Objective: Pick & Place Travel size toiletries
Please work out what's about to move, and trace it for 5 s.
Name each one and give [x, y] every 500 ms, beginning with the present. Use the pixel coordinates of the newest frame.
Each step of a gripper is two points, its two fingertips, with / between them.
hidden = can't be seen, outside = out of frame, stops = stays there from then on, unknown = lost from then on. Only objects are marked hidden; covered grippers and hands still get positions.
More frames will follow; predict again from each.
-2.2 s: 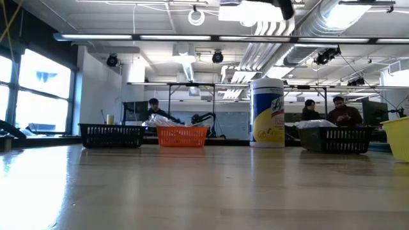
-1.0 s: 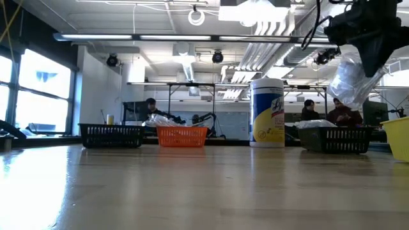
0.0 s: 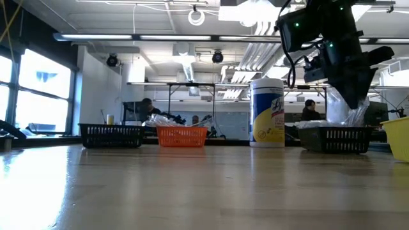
clear plastic toiletry bag: [346, 114] [353, 119] stops
robot's right gripper: [358, 105]/[362, 103] [357, 100]/[369, 95] [345, 81]/[352, 82] [295, 47]/[298, 50] [263, 1]/[264, 5] outside outside outside stops

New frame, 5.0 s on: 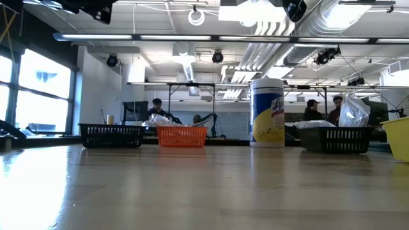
robot's left gripper: outside outside [90, 5]/[89, 5] [79, 3]/[78, 3] [73, 2]/[72, 2] [79, 8]/[78, 8] [97, 44]/[96, 44] [96, 56]/[95, 56] [88, 54]/[87, 53] stops
robot's right gripper: outside outside outside outside outside outside outside outside outside outside [302, 11]/[302, 11]

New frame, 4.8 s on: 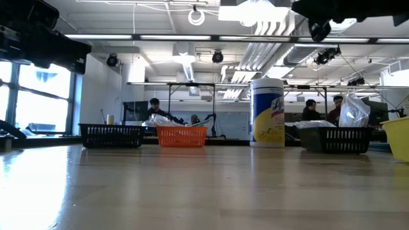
robot's right gripper: [289, 6]/[289, 6] [312, 19]/[312, 19] [324, 28]/[324, 28] [334, 37]/[334, 37] [332, 36]/[332, 36] [320, 54]/[320, 54] [317, 62]/[317, 62] stops

